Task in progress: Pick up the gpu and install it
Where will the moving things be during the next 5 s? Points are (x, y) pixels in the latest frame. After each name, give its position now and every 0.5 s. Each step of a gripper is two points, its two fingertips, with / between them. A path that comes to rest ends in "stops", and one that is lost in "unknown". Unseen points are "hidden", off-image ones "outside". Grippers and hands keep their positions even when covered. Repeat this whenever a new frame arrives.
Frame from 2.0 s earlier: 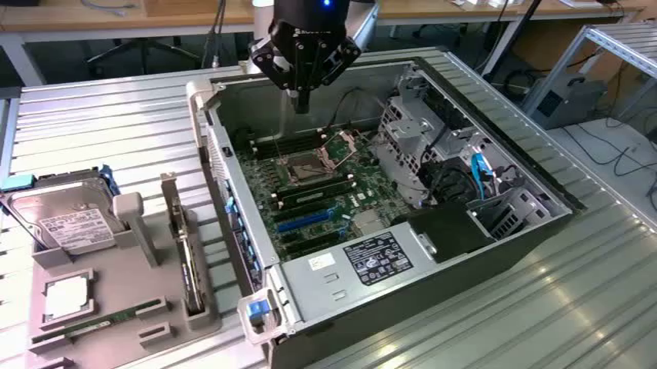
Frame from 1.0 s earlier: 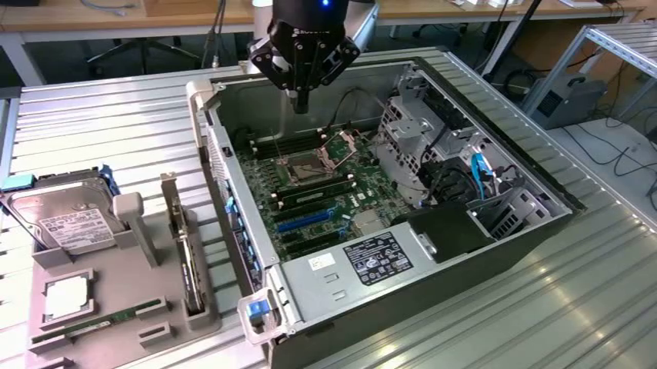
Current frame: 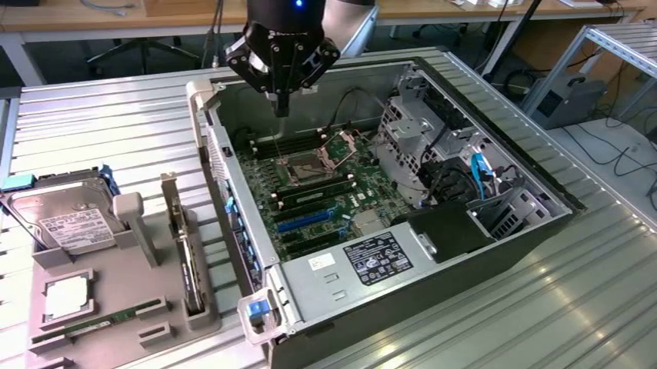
gripper: (281, 111)/(281, 111) (273, 112)/(273, 112) (268, 113)/(267, 113) (262, 114)/(262, 114) (258, 114)/(258, 114) (258, 114)/(258, 114) (258, 114)/(258, 114) (256, 115)/(255, 115) (245, 117)/(244, 117) (236, 118)/(235, 118) (224, 120)/(224, 120)

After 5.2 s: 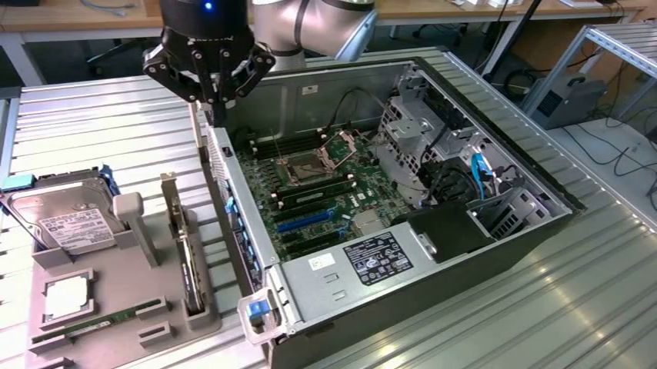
gripper: (221, 120)/(221, 121) (213, 122)/(213, 122) (212, 122)/(211, 122) (211, 122)/(211, 122) (205, 123)/(204, 123) (184, 126)/(183, 127) (175, 128)/(174, 128) stops

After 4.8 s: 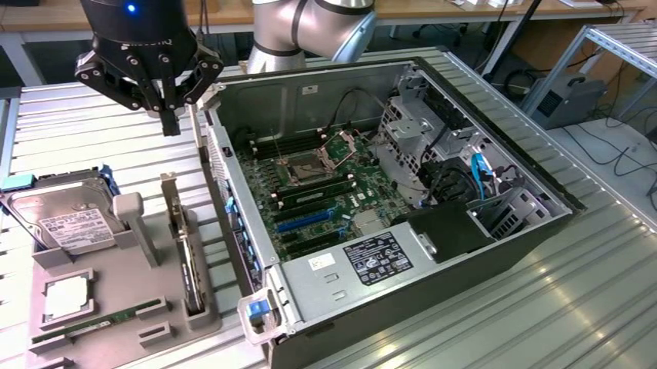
gripper: (173, 128)/(172, 128) (173, 130)/(173, 130) (173, 132)/(173, 132) (164, 135)/(164, 135) (156, 139)/(156, 139) (159, 151)/(158, 151) (160, 157)/(159, 157) (161, 163)/(160, 164) (163, 175)/(162, 175) (165, 187)/(165, 187) (167, 193)/(166, 194)

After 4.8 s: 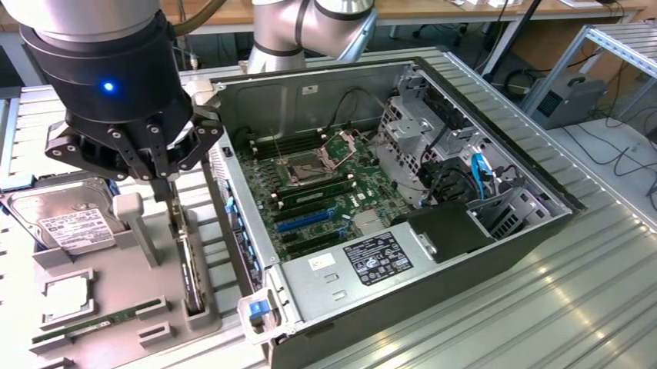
gripper: (167, 193)/(166, 193) (167, 194)/(166, 194) (167, 195)/(167, 195) (168, 196)/(167, 196) (168, 196)/(167, 196) (168, 196)/(167, 196) (169, 200)/(168, 200) (169, 202)/(169, 202) (170, 210)/(170, 210) (172, 220)/(171, 221) (174, 228)/(173, 229)

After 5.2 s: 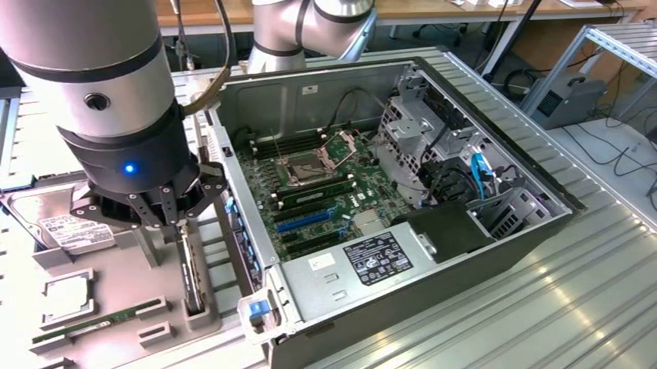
gripper: (175, 233)/(174, 233) (171, 223)/(170, 223) (171, 223)/(170, 223) (177, 221)/(164, 224) (185, 223)/(158, 228) (187, 229)/(161, 235) (189, 236)/(164, 241) (192, 244)/(167, 249) (194, 253)/(171, 258) (195, 256)/(173, 261) (194, 250)/(172, 256)

